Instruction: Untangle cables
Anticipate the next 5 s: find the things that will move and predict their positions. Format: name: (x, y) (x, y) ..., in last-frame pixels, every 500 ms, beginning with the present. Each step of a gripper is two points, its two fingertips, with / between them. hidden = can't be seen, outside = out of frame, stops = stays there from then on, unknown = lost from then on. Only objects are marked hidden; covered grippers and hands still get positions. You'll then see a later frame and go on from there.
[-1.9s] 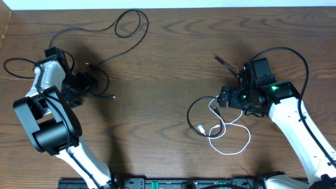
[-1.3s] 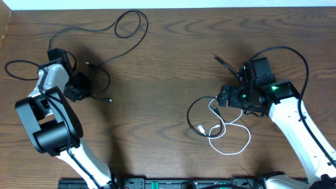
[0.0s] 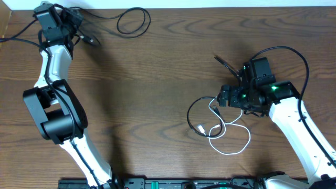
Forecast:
long black cable: (109, 24) (106, 33) (106, 33) (106, 33) (106, 33) (106, 33) (105, 29) (105, 26) stops
robot's left gripper: (72, 23)/(77, 11) (74, 49)/(86, 34) (57, 60)/(74, 49) (68, 65)/(82, 55) (79, 67)/(81, 65) (82, 73)/(83, 72) (82, 61)/(82, 61) (79, 55)/(88, 46) (63, 50)/(78, 30) (114, 43)/(130, 29) (152, 55)/(177, 52)
robot's right gripper: (218, 98)/(243, 103) (219, 100)/(243, 105) (219, 100)/(243, 105) (218, 98)/(243, 103) (218, 98)/(243, 103) (218, 97)/(243, 102) (218, 97)/(243, 102) (218, 98)/(243, 103) (217, 96)/(241, 101) (227, 96)/(252, 102) (241, 107)/(269, 113)

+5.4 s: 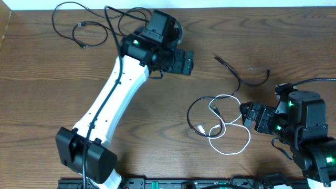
shorter black cable: (224, 97) (224, 97) (224, 97) (224, 97) (224, 97) (223, 96) (223, 96) (205, 85) (186, 53) (190, 51) (196, 57)
white cable: (227, 125) (227, 125) (227, 125) (227, 125) (227, 125) (227, 125) (227, 125) (219, 120) (190, 83) (183, 82) (190, 96)
robot's left gripper: (166, 64)/(192, 65) (178, 83)/(202, 87) (190, 76)/(212, 81) (203, 58)/(226, 53) (212, 70)/(228, 61) (217, 67)/(225, 63) (219, 65)/(220, 65) (213, 42)/(214, 42) (189, 0)/(190, 0) (204, 1)/(204, 1) outside
robot's right gripper: (241, 106)/(269, 112) (241, 104)/(268, 110) (234, 102)/(260, 110) (229, 100)/(254, 109) (228, 100)/(252, 109) (228, 100)/(252, 109) (228, 100)/(252, 109) (228, 99)/(252, 108) (227, 94)/(251, 102) (221, 78)/(242, 84) (201, 69)/(221, 73)

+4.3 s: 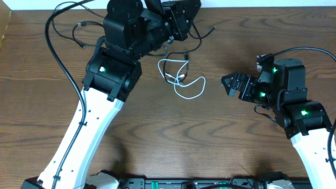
shorter black cable: (187, 49) (194, 55) (194, 65) (180, 63) (166, 53) (156, 51) (134, 54) (112, 56) (106, 57) (119, 57) (132, 57)
white cable: (181, 78) (188, 91) (190, 109) (184, 119) (180, 118) (175, 113) (187, 110) (200, 107) (203, 106) (196, 108) (189, 110)
robot's left gripper: (198, 2)/(199, 2) outside (209, 1)/(209, 1) outside outside outside outside outside outside outside outside
robot's right gripper: (223, 78)/(244, 85) (206, 75)/(226, 79) (192, 76)/(203, 79) (184, 102)/(198, 104) (177, 110)/(191, 109) (172, 116)/(177, 115) (207, 120)/(207, 120) (232, 116)/(232, 116) (220, 110)/(221, 111) (198, 100)/(218, 99) (197, 85)/(220, 75)

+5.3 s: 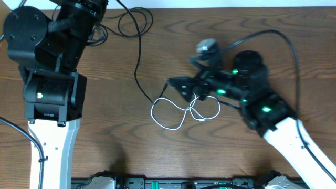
shorter black cable: (139, 57) (142, 58) (145, 60) (148, 63) (150, 65) (155, 66) (162, 68) (158, 77) (158, 77) (159, 68) (160, 51)
white cable: (185, 111) (184, 111) (184, 111) (185, 112) (186, 113) (188, 113) (192, 111) (192, 111) (192, 111) (193, 111) (195, 106)
robot's left gripper: outside outside outside outside (87, 18)/(97, 6) (119, 37)/(139, 27) (138, 50)/(152, 33) (151, 52)/(157, 38) (155, 53)/(159, 44) (157, 48)/(157, 47) outside
robot's right gripper: (169, 80)/(187, 61) (131, 75)/(146, 58) (138, 65)/(140, 64) (139, 66)/(139, 66) (154, 74)/(154, 74) (160, 65)/(160, 65) (158, 68)/(158, 68) (156, 69)/(156, 69) (155, 69)/(155, 69) (155, 69)/(155, 69) (166, 71)/(174, 64)

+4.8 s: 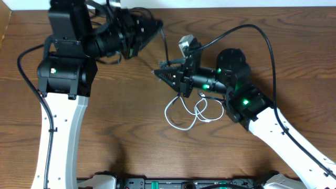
shorter black cable: (160, 55) (159, 46) (159, 38) (154, 35) (134, 14) (130, 8) (119, 15) (98, 27) (94, 37) (86, 38) (81, 38)
white cable: (193, 110) (198, 101) (204, 92) (203, 89) stops
robot's left gripper: (162, 18)/(162, 17) outside outside outside outside outside outside (31, 18)/outside (41, 24)/(56, 8) (71, 29)/(84, 11) (150, 39)/(166, 24)
robot's right gripper: (157, 71)/(162, 66) (178, 73)/(188, 69) (195, 76)/(210, 75) (197, 76)/(213, 75) (196, 77)/(212, 77) (190, 82)/(206, 80) (190, 83)/(206, 82) (191, 86)/(208, 85) (192, 90)/(210, 89) (199, 98)/(224, 99) (234, 96)/(260, 107)

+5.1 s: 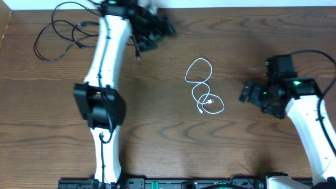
robot's left gripper: (157, 48)/(177, 36) (164, 55)/(189, 54) (150, 54)/(174, 51) (157, 60)/(180, 59) (168, 67)/(189, 67) (173, 73)/(194, 73) (175, 77)/(191, 76) (178, 81)/(193, 80) (181, 81)/(190, 80) (184, 81)/(187, 81) (186, 75)/(186, 75)
robot's right gripper: (242, 97)/(267, 109) (270, 100)/(295, 117) (288, 104)/(309, 125) (274, 97)/(292, 119) (266, 94)/(283, 115) (261, 93)/(279, 113) stops

